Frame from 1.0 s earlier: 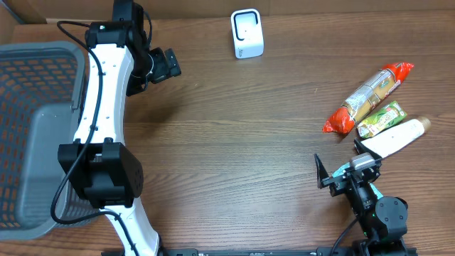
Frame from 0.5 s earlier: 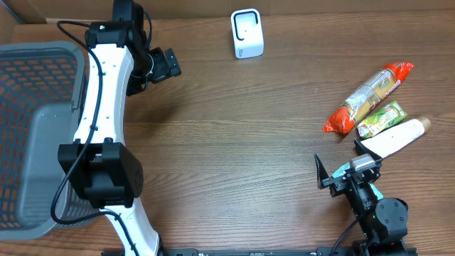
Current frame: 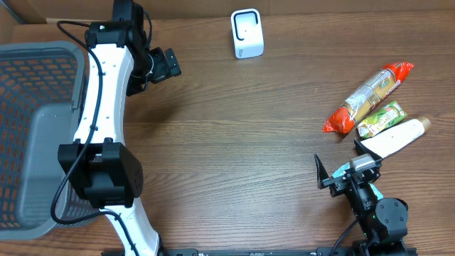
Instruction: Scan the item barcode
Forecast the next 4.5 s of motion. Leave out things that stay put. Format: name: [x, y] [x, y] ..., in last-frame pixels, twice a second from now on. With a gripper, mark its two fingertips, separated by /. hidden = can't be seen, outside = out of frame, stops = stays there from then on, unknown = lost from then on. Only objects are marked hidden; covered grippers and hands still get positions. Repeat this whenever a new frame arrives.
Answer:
left gripper: [170, 49]/[180, 73] [167, 43]/[178, 68] [148, 69]/[181, 75] [134, 132]/[180, 138] [137, 146]/[182, 151] stops

